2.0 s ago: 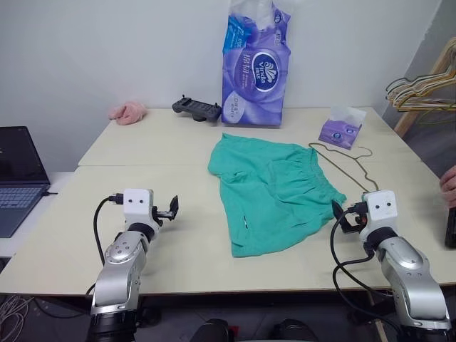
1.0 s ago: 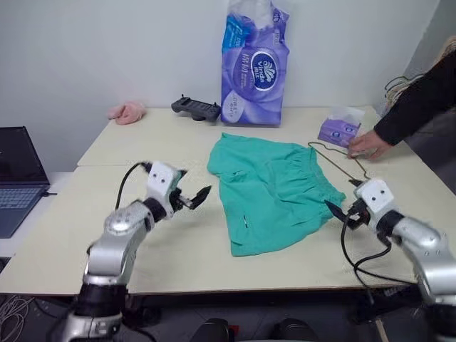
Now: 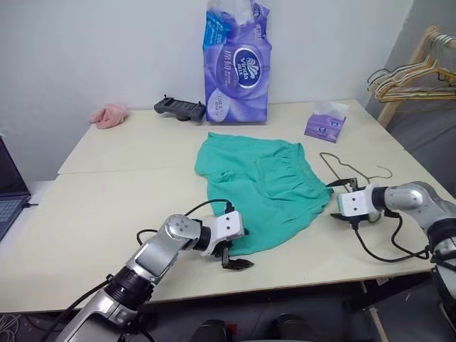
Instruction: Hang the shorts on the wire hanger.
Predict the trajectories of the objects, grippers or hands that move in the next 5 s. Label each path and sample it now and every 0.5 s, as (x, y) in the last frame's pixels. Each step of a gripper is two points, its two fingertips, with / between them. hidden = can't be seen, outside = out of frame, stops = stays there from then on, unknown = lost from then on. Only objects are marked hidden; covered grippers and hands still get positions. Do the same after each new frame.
green shorts: (259, 189) (256, 186) (248, 182) (237, 206) (231, 223) (231, 229) (227, 231) (219, 232) (215, 232) (219, 232) (220, 232)
olive wire hanger: (356, 183) (352, 182) (344, 180) (350, 182) (354, 183) (355, 184) (351, 182) (339, 177) (332, 174) (337, 176) (367, 151)
left gripper: (254, 264)/(249, 232) (256, 247)/(252, 225) (231, 229)/(229, 227) (191, 263)/(189, 259) (167, 287)/(167, 278) (152, 296)/(163, 271) (184, 274)/(192, 245) (269, 231)/(261, 207) (309, 206)/(294, 186) (301, 204)/(288, 184) (284, 177)/(268, 158)
right gripper: (330, 214)/(326, 186) (318, 202)/(313, 187) (306, 193)/(306, 190) (294, 239)/(293, 234) (294, 276)/(291, 268) (312, 305)/(302, 276) (331, 292)/(325, 261) (352, 227)/(367, 209) (354, 190)/(378, 180) (352, 193)/(363, 187) (388, 178)/(392, 175)

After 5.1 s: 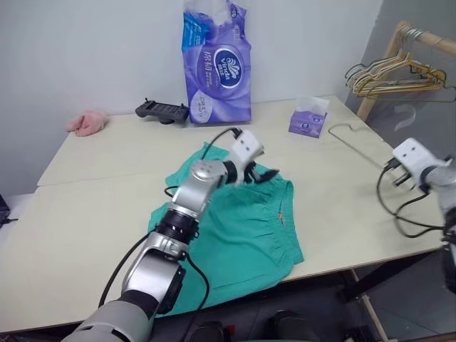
olive wire hanger: (374, 145) (336, 121) (287, 123) (280, 120) (278, 120) (275, 148) (271, 183) (266, 217) (267, 216) (267, 213) (273, 207)
left gripper: (280, 170)/(264, 152) (267, 161)/(254, 144) (251, 168)/(243, 148) (246, 168)/(240, 156) (242, 164)/(241, 161) (239, 164)/(238, 161) (235, 163)/(233, 161) (231, 163)/(229, 160) (232, 182)/(231, 179) (230, 192)/(228, 190) (227, 191)/(226, 187)
right gripper: (398, 174)/(400, 171) (371, 134)/(372, 130) (330, 116)/(330, 112) (324, 111)/(325, 107) (322, 110)/(323, 107) (322, 143)/(323, 131) (324, 180)/(326, 160) (326, 217)/(328, 188) (312, 215)/(313, 189) (301, 208)/(303, 185) (307, 196)/(307, 189)

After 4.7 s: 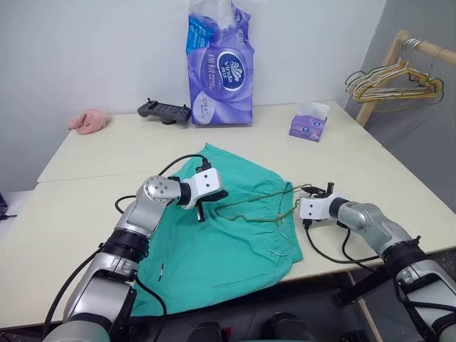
olive wire hanger: (268, 212) (276, 203) (277, 193) (278, 181) (276, 176) (274, 176) (275, 177) (276, 178) (273, 174) (273, 171) (274, 167)
left gripper: (229, 194)/(228, 192) (225, 189)/(224, 185) (230, 192)/(228, 179) (236, 197)/(234, 174) (237, 193)/(235, 175) (234, 183)/(233, 180) (236, 189)/(235, 176) (239, 194)/(238, 172) (239, 191)/(238, 172) (240, 182)/(240, 172) (242, 175)/(242, 172)
right gripper: (299, 199)/(301, 188) (312, 194)/(312, 189) (317, 186)/(317, 183) (319, 177)/(319, 174) (319, 174)/(319, 170) (317, 173)/(317, 170) (318, 175)/(318, 172) (320, 178)/(320, 174) (311, 181)/(311, 172) (309, 188)/(309, 169) (307, 192)/(308, 166)

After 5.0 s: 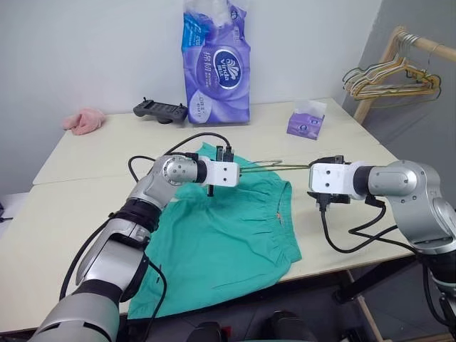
green shorts: (217, 234) (217, 234) (217, 234) (217, 234) (217, 234) (218, 234) (220, 233) (224, 232) (224, 231) (225, 228) (227, 226)
olive wire hanger: (274, 167) (273, 166) (271, 165) (270, 166) (269, 167) (288, 179) (319, 198) (343, 219) (357, 233) (342, 232) (323, 211)
left gripper: (242, 175)/(242, 172) (238, 174)/(238, 170) (236, 173)/(236, 169) (236, 174)/(236, 167) (237, 174)/(236, 164) (237, 192)/(235, 170) (233, 218)/(228, 190) (230, 239)/(222, 205) (230, 242)/(221, 207) (229, 240)/(220, 206) (229, 236)/(221, 201)
right gripper: (307, 192)/(308, 166) (310, 184)/(310, 158) (312, 176)/(313, 151) (307, 171)/(308, 156) (302, 166)/(302, 161) (318, 190)/(319, 187) (348, 232)/(349, 229) (372, 271)/(373, 267) (386, 291)/(387, 287) (367, 287)/(368, 283) (336, 261)/(337, 257)

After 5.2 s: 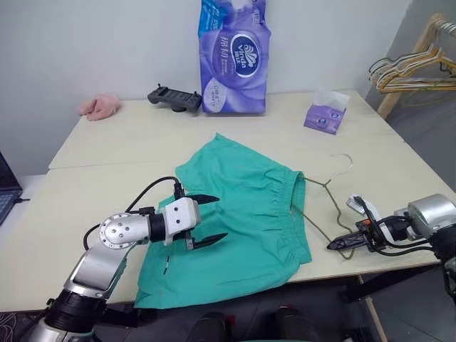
green shorts: (228, 225) (241, 213) (253, 202) (260, 198) (254, 200) (254, 200) (249, 202) (241, 200) (238, 200) (236, 200) (233, 202)
olive wire hanger: (320, 201) (323, 180) (326, 159) (329, 156) (333, 161) (313, 143) (288, 142) (266, 134) (261, 130) (259, 130) (252, 138)
left gripper: (229, 234)/(221, 199) (232, 218)/(224, 184) (235, 202)/(228, 168) (237, 188)/(231, 154) (237, 189)/(231, 155) (224, 157)/(219, 120) (224, 158)/(225, 128) (238, 153)/(238, 124) (229, 143)/(232, 130) (228, 140)/(229, 135) (217, 149)/(218, 145)
right gripper: (326, 249)/(328, 245) (332, 225)/(334, 222) (338, 202)/(340, 199) (344, 197)/(346, 194) (348, 204)/(349, 201) (335, 175)/(336, 172) (321, 154)/(322, 150) (306, 145)/(308, 141) (304, 141)/(305, 135) (306, 145)/(311, 125) (307, 175)/(321, 146)

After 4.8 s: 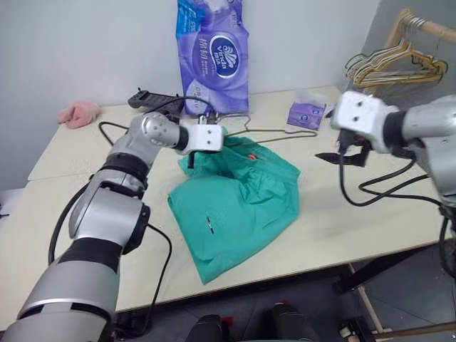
green shorts: (233, 200) (232, 204) (233, 203) (233, 202) (237, 202) (242, 202) (245, 200) (248, 198) stops
olive wire hanger: (256, 133) (247, 144) (245, 144) (243, 144) (238, 153) (236, 162) (234, 166) (233, 170) stops
left gripper: (221, 144)/(222, 140) (212, 157)/(213, 152) (211, 158)/(212, 153) (210, 157)/(210, 153) (207, 169)/(206, 165) (205, 177)/(205, 172) (206, 174)/(206, 170) (206, 172)/(206, 168) stops
right gripper: (315, 155)/(326, 117) (296, 204)/(313, 191) (280, 190)/(298, 182) (277, 182)/(287, 179) (290, 176)/(293, 173) (293, 172)/(296, 169) (286, 171)/(288, 168) (279, 171)/(280, 167) (274, 178)/(280, 154) (283, 191)/(290, 155) (280, 195)/(286, 163)

